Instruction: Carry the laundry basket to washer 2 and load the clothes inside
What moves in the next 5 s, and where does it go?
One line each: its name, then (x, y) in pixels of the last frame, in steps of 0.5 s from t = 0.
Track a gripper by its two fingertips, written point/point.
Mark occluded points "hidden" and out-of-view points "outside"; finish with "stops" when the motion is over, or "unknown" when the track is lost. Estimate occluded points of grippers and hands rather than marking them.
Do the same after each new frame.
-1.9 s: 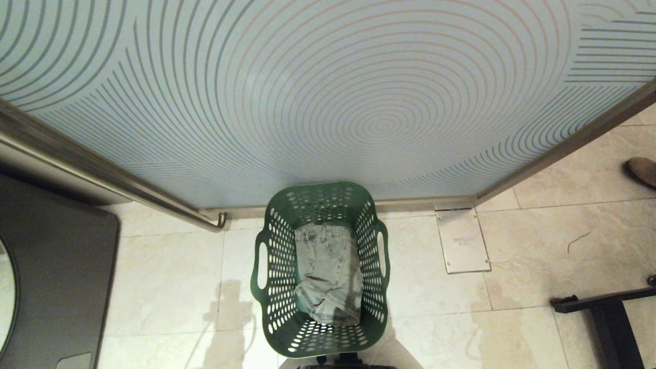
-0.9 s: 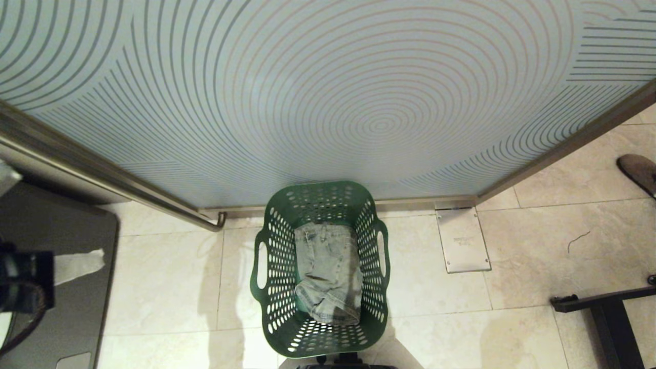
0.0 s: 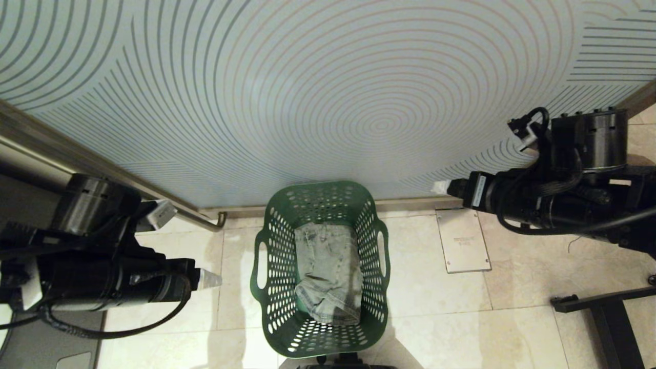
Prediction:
robot's left gripper: (175, 281)/(221, 281) (188, 288)/(235, 288) (199, 299)/(244, 295) (227, 312)/(271, 309) (247, 321)/(291, 319) (274, 306)/(315, 305) (266, 291)/(308, 296) (263, 269)/(306, 273) (263, 260)/(305, 266) (243, 258)/(284, 260) (235, 256)/(276, 258)
robot's right gripper: (436, 183)/(472, 193) (393, 198)/(431, 210) (358, 222)/(398, 230) (349, 238)/(389, 245) (353, 247)/(394, 253) (355, 248)/(396, 254) stops

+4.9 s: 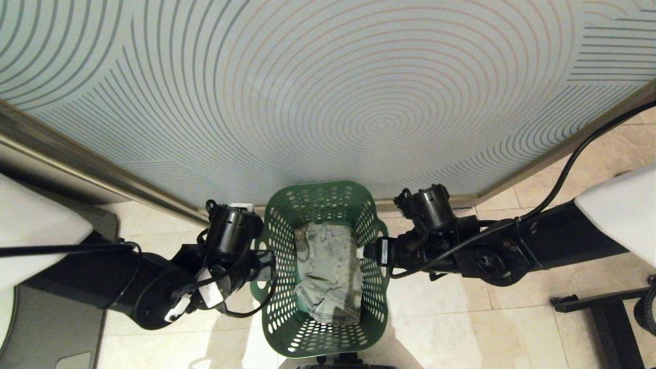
robot's left gripper: (235, 256)/(276, 258) (236, 257)/(275, 258) (242, 256)/(279, 257) (239, 259)/(275, 260) (240, 254)/(276, 254) (241, 255)/(277, 256) (241, 256)/(276, 258) (240, 256)/(276, 258) (241, 256)/(277, 257) (241, 262)/(278, 263) (246, 279)/(283, 276)
robot's right gripper: (358, 251)/(399, 256) (358, 253)/(399, 258) (357, 256)/(398, 260) (356, 256)/(396, 260) (355, 249)/(394, 254) (354, 238)/(393, 245) (350, 230)/(388, 237) (343, 233)/(380, 240) (341, 237)/(378, 243) stops

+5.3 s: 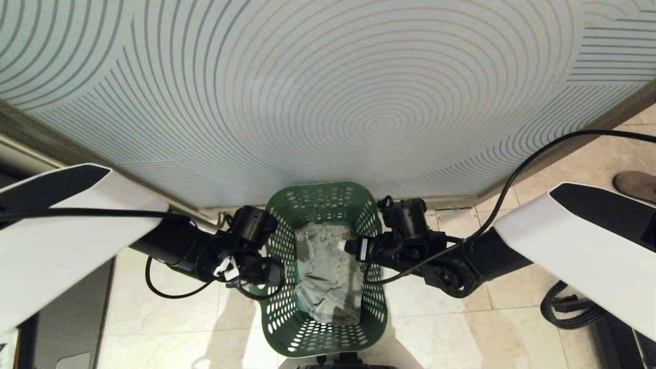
robot's left gripper: (249, 279)/(285, 275) (256, 287)/(293, 276) (267, 287)/(302, 273) (277, 282)/(310, 267) (281, 271)/(313, 257) (279, 269)/(312, 254) (277, 269)/(310, 254) (276, 275)/(309, 260) stops

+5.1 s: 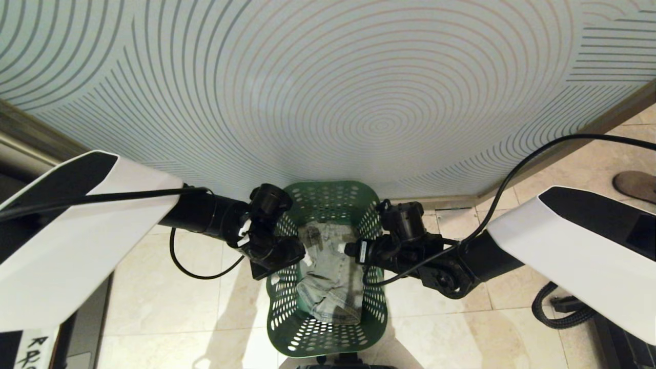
green laundry basket: (327, 269) (327, 269) (330, 270) (333, 272) (335, 274) (337, 277) (340, 279) (344, 279) (355, 279) (365, 280) (367, 281)
grey denim garment: (329, 273) (329, 273) (331, 273) (332, 275) (332, 280) (336, 290) (342, 297) (347, 296) (359, 297) (371, 299) (373, 300)
robot's left gripper: (279, 279)/(312, 263) (279, 279)/(311, 263) (291, 274)/(301, 270) (296, 275)/(301, 273) (302, 274)/(307, 270) (306, 272)/(310, 268) (307, 272)/(312, 267) (310, 275)/(314, 269) (323, 279)/(328, 274) (334, 287)/(339, 281) (341, 285)/(346, 279)
robot's right gripper: (341, 246)/(377, 251) (341, 246)/(377, 251) (351, 249)/(369, 252) (358, 251)/(363, 252) (358, 244)/(363, 245) (361, 233)/(366, 234) (363, 220)/(369, 222) (366, 214)/(372, 216) (372, 215)/(377, 216) (377, 214)/(382, 215) (380, 213)/(385, 215)

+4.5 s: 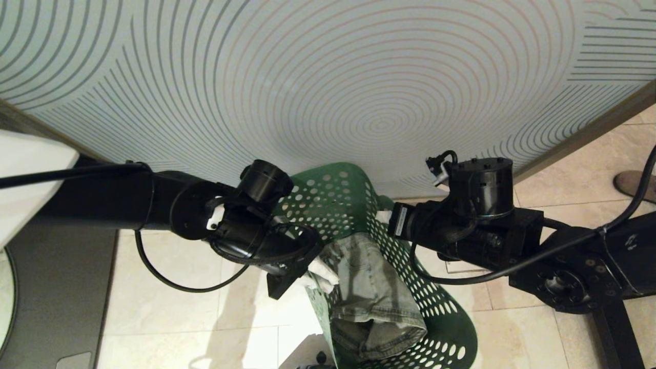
green laundry basket: (365, 280) (367, 281) (368, 281) (369, 282) (367, 284) (366, 286) (365, 289) (363, 295) (362, 300) stops
grey denim garment: (371, 299) (373, 300) (374, 301) (374, 302) (370, 305) (369, 310) (367, 316) (365, 323) (362, 330) stops
robot's left gripper: (335, 287)/(340, 281) (341, 284)/(346, 279) (344, 282)/(349, 276) (344, 281)/(349, 276) (343, 281)/(349, 275) (343, 280)/(348, 274) (343, 280)/(348, 274) (344, 280)/(349, 274) (348, 287)/(353, 281) stops
robot's right gripper: (377, 213)/(383, 215) (380, 214)/(385, 215) (382, 215)/(387, 216) (381, 212)/(386, 213) (382, 214)/(387, 215) (380, 217)/(384, 218) (380, 217)/(385, 218) (383, 219)/(387, 220) (383, 230)/(386, 231) (381, 236)/(385, 236) (379, 235)/(383, 235)

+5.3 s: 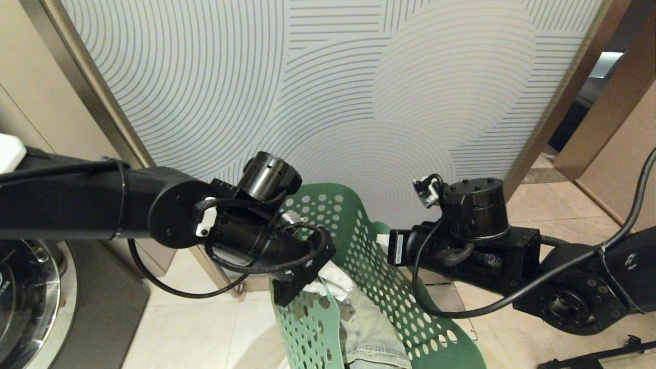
robot's right gripper: (379, 235)/(382, 236) (378, 236)/(382, 236) (379, 237)/(382, 237) (379, 239)/(383, 239) (378, 239)/(381, 239) (378, 239)/(381, 239) (378, 240)/(382, 240) (379, 241)/(382, 241) (380, 247)/(384, 247) stops

